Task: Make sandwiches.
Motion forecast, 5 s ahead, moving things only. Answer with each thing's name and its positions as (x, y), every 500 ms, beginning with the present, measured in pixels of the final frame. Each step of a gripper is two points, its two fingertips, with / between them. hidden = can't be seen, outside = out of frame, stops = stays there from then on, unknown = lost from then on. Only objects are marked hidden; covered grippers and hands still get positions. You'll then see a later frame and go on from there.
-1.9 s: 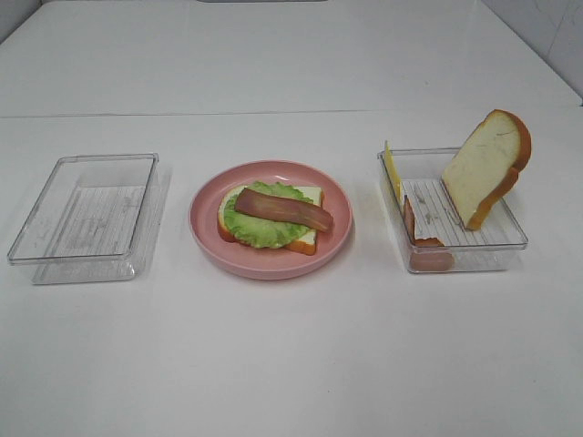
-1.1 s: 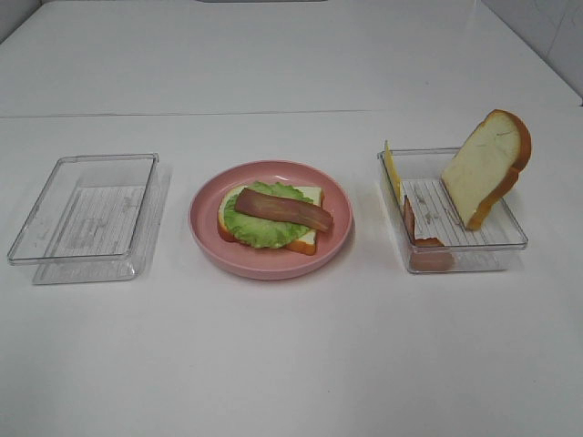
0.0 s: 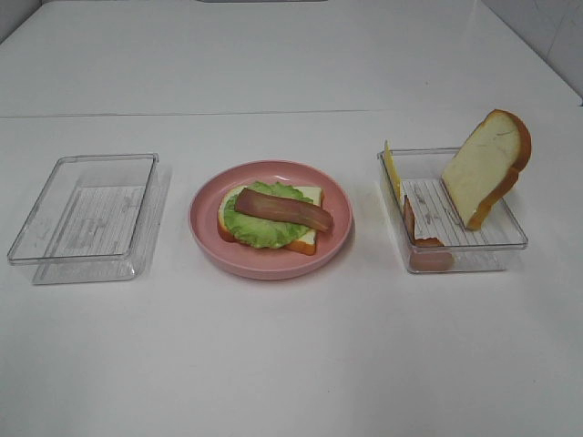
bacon strip: (423, 242) (423, 242) (423, 242) (423, 242) (423, 242) (423, 242) (424, 243) (428, 235) (398, 164) (278, 105) (198, 151)
black robot gripper: outside outside (471, 98)/(560, 86) (430, 142)/(515, 134) (388, 186)/(470, 181) (376, 215)/(454, 212) (402, 225)/(429, 224) (415, 211)/(422, 211) (397, 133)/(404, 133) (285, 72)/(291, 76) (195, 110)/(200, 116)

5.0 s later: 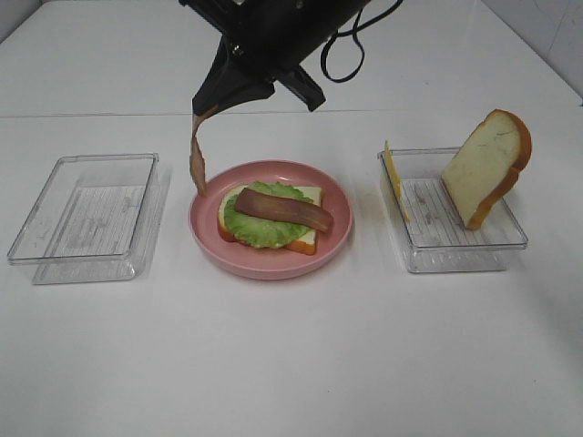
bacon strip: (198, 151) (197, 171) (200, 188) (228, 195) (248, 202) (255, 201) (263, 204) stops
black robot gripper: (195, 110)/(200, 116) (198, 136)/(202, 141) (205, 161)/(210, 166) (243, 178)/(248, 181) (275, 186)/(281, 188) (284, 186)/(290, 187) (278, 178)/(322, 172) (280, 67)/(346, 66) (308, 18)/(384, 21) (362, 111)/(428, 109) (364, 165)/(424, 159)

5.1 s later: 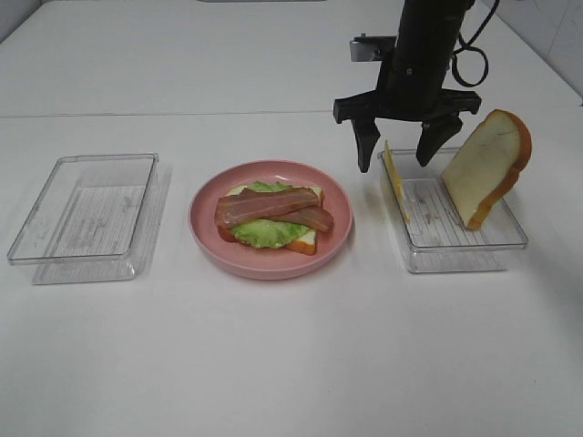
yellow cheese slice: (394, 179) (394, 179) (394, 179) (394, 179) (395, 179) (396, 180) (391, 170) (347, 91) (308, 76) (273, 118) (238, 160)
black robot gripper: (363, 172)/(423, 166) (372, 182)/(421, 173) (371, 189)/(416, 181) (378, 169)/(403, 165) (380, 170)/(401, 168) (385, 172)/(398, 169) (383, 161)/(390, 159) (346, 70)/(352, 71) (310, 51)/(315, 55) (275, 96)/(279, 101) (240, 140)/(244, 147)

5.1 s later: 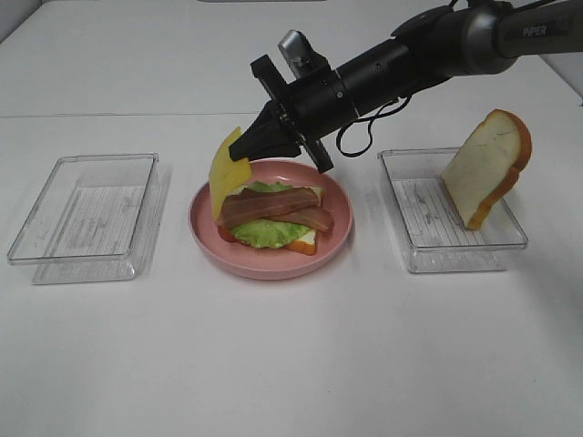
yellow cheese slice: (229, 171) (264, 164) (262, 179) (265, 200) (273, 211) (277, 218) stops
black robot gripper: (230, 152)/(234, 159) (265, 145)/(269, 152) (265, 161)/(269, 168) (274, 184)/(279, 192) (271, 186)/(297, 200) (284, 154)/(325, 170) (328, 83)/(378, 93) (400, 47)/(463, 47) (458, 95)/(523, 93) (487, 143)/(542, 143) (488, 160)/(523, 156)

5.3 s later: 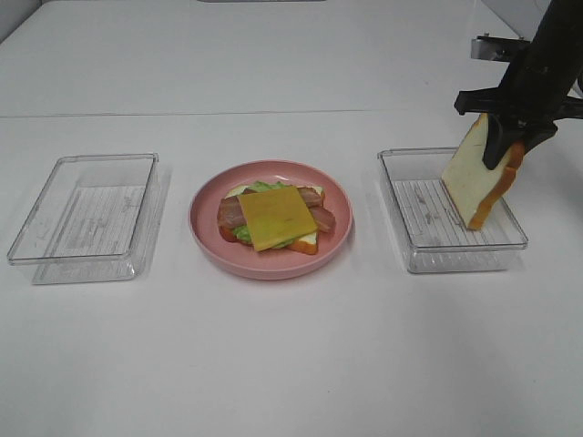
white bread slice: (483, 168) (482, 158) (475, 54) (366, 56) (292, 42) (276, 102) (281, 155) (278, 182) (266, 199) (266, 202) (268, 207)
black robot gripper: (488, 168)/(513, 163) (487, 157)/(512, 152) (478, 46)/(501, 49) (377, 39)/(399, 49) (308, 21)/(329, 36) (290, 94)/(309, 110) (292, 154)/(310, 170) (286, 183)/(305, 197) (273, 201)/(293, 213) (267, 199)/(295, 220) (265, 195)/(304, 227)

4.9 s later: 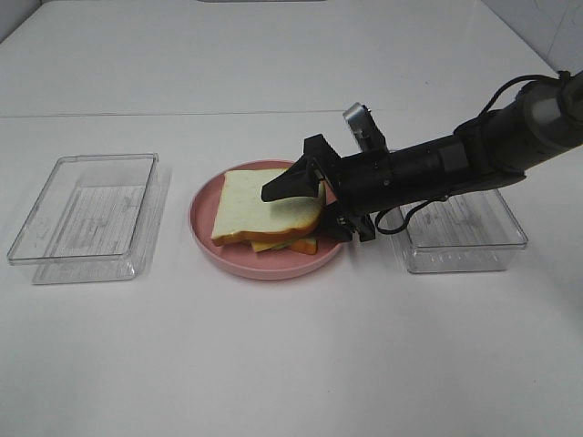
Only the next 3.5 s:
black robot gripper: (261, 197)/(300, 229) (290, 188)/(333, 211) (319, 179)/(365, 193) (358, 162)/(411, 166) (437, 112)/(508, 103) (490, 78)/(573, 61) outside outside

